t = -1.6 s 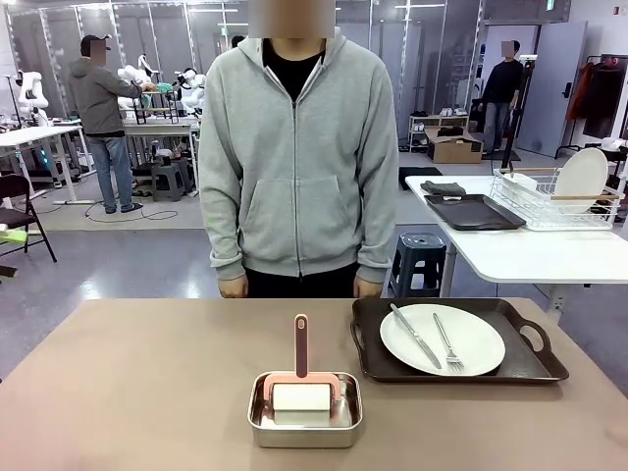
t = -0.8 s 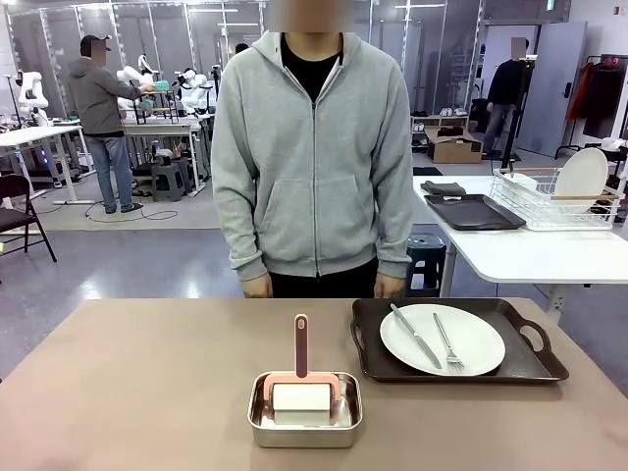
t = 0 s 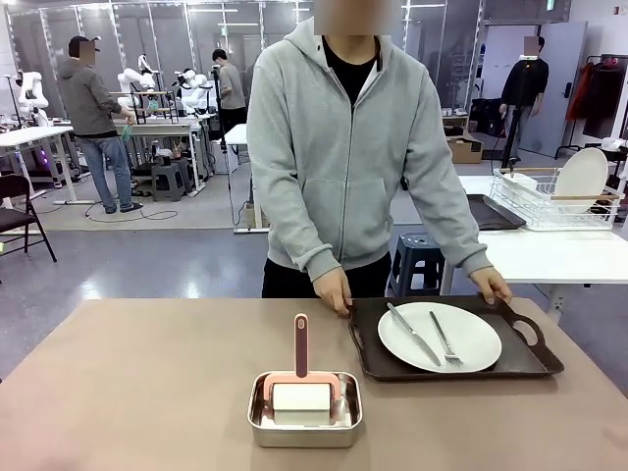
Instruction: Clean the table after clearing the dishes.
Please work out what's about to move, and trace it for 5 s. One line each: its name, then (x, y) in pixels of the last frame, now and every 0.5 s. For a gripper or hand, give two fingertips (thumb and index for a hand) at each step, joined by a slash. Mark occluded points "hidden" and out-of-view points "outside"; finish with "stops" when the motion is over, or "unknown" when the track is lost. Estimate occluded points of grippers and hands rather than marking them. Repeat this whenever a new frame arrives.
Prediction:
dark brown serving tray: (452, 338) (425, 302) (397, 266) (435, 221) (465, 206) (470, 206) (471, 208) (473, 210) stops
white plate: (440, 338) (418, 301) (397, 264) (436, 219) (464, 204) (470, 205) (472, 207) stops
silver knife: (414, 334) (398, 300) (383, 267) (429, 222) (463, 207) (470, 206) (472, 208) (474, 210) hidden hidden (474, 210)
silver fork: (444, 339) (423, 302) (401, 264) (440, 218) (467, 203) (473, 203) (475, 205) (477, 207) hidden hidden hidden
hand on the left: (349, 303)/(346, 315) (339, 284)/(335, 293) (328, 266)/(323, 271) (392, 229)/(386, 235) (451, 216)/(446, 222) (466, 210)/(460, 217) (470, 204)/(465, 212) (475, 198)/(470, 207) outside outside outside
hand on the right: (490, 301)/(506, 302) (444, 269)/(457, 270) (398, 236)/(407, 237) (409, 202)/(416, 204) (422, 185)/(428, 189) outside outside outside outside outside outside
robot's right gripper: outside outside outside outside outside outside (618, 267)/(606, 238) (540, 235)/(525, 224) (426, 261)/(415, 269) (402, 290)/(393, 307) (404, 284)/(395, 300)

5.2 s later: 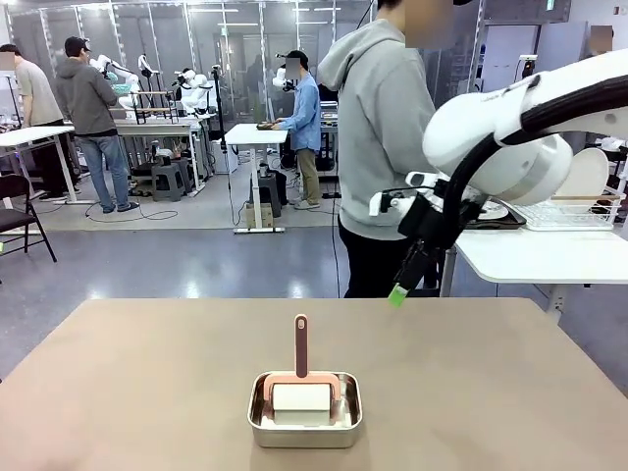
pink lint roller: (301, 378) (301, 378) (301, 378) (301, 378) (301, 378) (301, 378) (301, 378) (312, 355) (323, 332) (342, 314) (394, 314)
hand on the left: outside outside outside outside outside outside (473, 207)/(466, 213) (469, 188)/(466, 194) (465, 168)/(465, 174) (461, 153)/(465, 159) outside
robot's right gripper: (400, 285)/(393, 302) (336, 313)/(338, 330) (318, 326)/(321, 344) (309, 332)/(308, 352) (303, 340)/(302, 357) (300, 348)/(300, 355) (299, 347)/(299, 352) (299, 347)/(299, 348) (303, 320)/(301, 324) (355, 277)/(351, 280) (410, 282)/(404, 283)

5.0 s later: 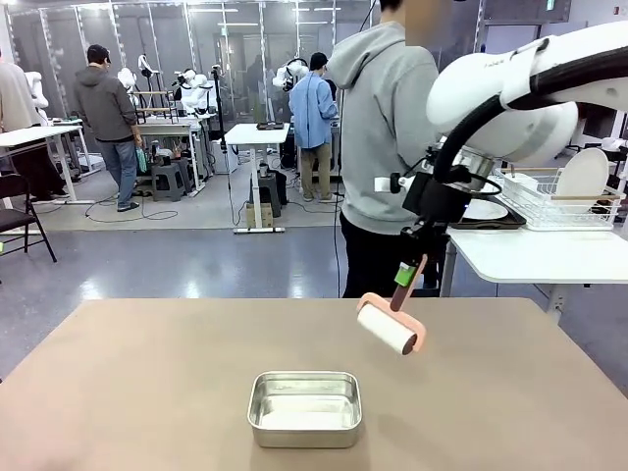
pink lint roller: (394, 314) (385, 313) (396, 322) (384, 330) (391, 334) (403, 337) (416, 341) (449, 341) (515, 344) (561, 343) (583, 331)
white plate: (474, 209) (474, 209) hidden hidden hidden hidden (454, 171) (470, 173) (496, 156) (583, 114) (582, 159)
dark gray cloth: hidden hidden hidden hidden hidden hidden (469, 170) (465, 158) (473, 146) (469, 120) hidden
hand on the left: outside (535, 169)/(530, 179) outside outside outside outside (461, 162)/(457, 173) (467, 172)/(462, 180) (493, 159)/(490, 168) (582, 121)/(580, 132) (598, 143)/(595, 157)
hand on the right: outside outside outside outside outside outside (452, 159)/(461, 163) (452, 157)/(458, 161) (462, 147)/(470, 149) outside outside
robot's right gripper: (410, 282)/(404, 283) (395, 281)/(389, 282) (419, 298)/(413, 295) (411, 311)/(404, 307) (397, 321)/(392, 316) (405, 329)/(400, 323) (431, 330)/(426, 324) (473, 328)/(467, 323) (537, 326)/(531, 322) (584, 322)/(575, 319) (605, 303)/(596, 302)

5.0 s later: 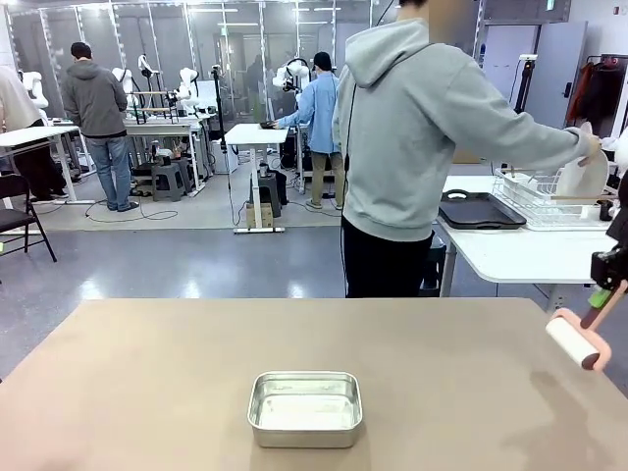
pink lint roller: (583, 331) (598, 315) (601, 314) (601, 314) (587, 303) (520, 245) (391, 268) (344, 319) (334, 328) (324, 339) (309, 358)
white plate: (582, 159) (573, 177) stops
hand on the left: (598, 143)/(595, 157) (595, 158)/(591, 172) (529, 202)/(522, 211) (419, 243)/(409, 251) (407, 246)/(397, 252) (419, 242)/(410, 249) (424, 236)/(417, 244) (385, 245)/(378, 253) (300, 256)/(294, 265) (245, 264)/(241, 272) (259, 272)/(255, 280)
hand on the right: outside outside outside (439, 184)/(447, 183) (444, 190)/(456, 187) outside outside (407, 226)/(411, 234) (380, 245)/(381, 252) (349, 264)/(350, 271) (344, 276)/(347, 285)
robot's right gripper: (605, 303)/(596, 302) (622, 282)/(612, 281) (623, 285)/(614, 284) (623, 284)/(613, 284) (621, 282)/(611, 282) (543, 209)/(538, 212) (404, 235)/(403, 241) (338, 291)/(337, 299) (336, 295)/(335, 302) (327, 308)/(326, 315) (303, 333)/(302, 340)

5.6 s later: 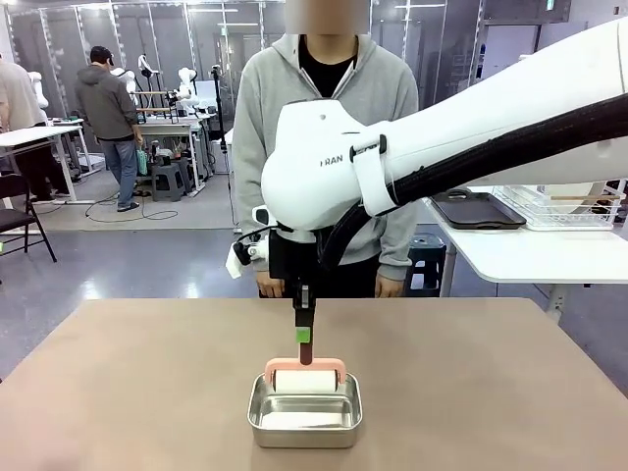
pink lint roller: (305, 362) (298, 377) stops
hand on the left: (282, 291)/(278, 300) (263, 294)/(258, 303) (238, 293)/(234, 302) (238, 294)/(233, 303) (239, 295)/(234, 304) (239, 295)/(234, 304) (242, 296)/(237, 305) stops
hand on the right: (377, 293)/(383, 302) (368, 293)/(374, 302) (345, 294)/(352, 303) (348, 295)/(354, 304) stops
robot's right gripper: (303, 333)/(303, 340) (296, 350)/(295, 358) (294, 354)/(294, 362) (294, 354)/(294, 362) (294, 347)/(293, 366) (295, 339)/(293, 363) (298, 328)/(295, 361) (298, 327)/(296, 360) (298, 327)/(296, 360) (304, 316)/(297, 345) (327, 281)/(307, 277)

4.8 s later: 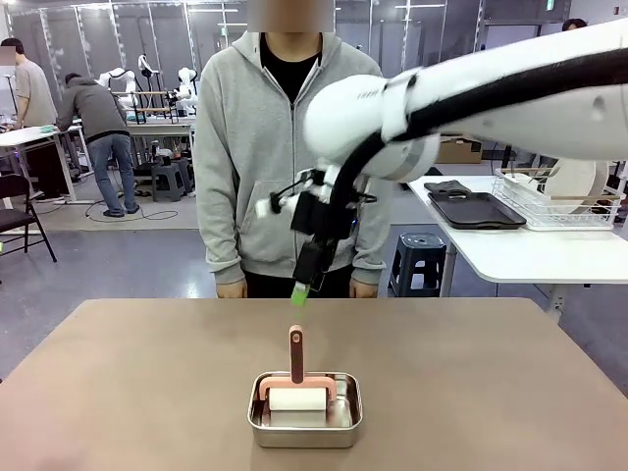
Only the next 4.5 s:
hand on the right: (351, 295)/(357, 305) (350, 295)/(356, 305) (349, 295)/(355, 305) (348, 295)/(354, 305) (348, 295)/(354, 305) (346, 295)/(352, 305) (341, 295)/(347, 305) stops
robot's right gripper: (315, 290)/(298, 303) (362, 274)/(352, 248) (475, 276)/(481, 238) (584, 286)/(597, 246) (615, 300)/outside (620, 304)/outside outside stops

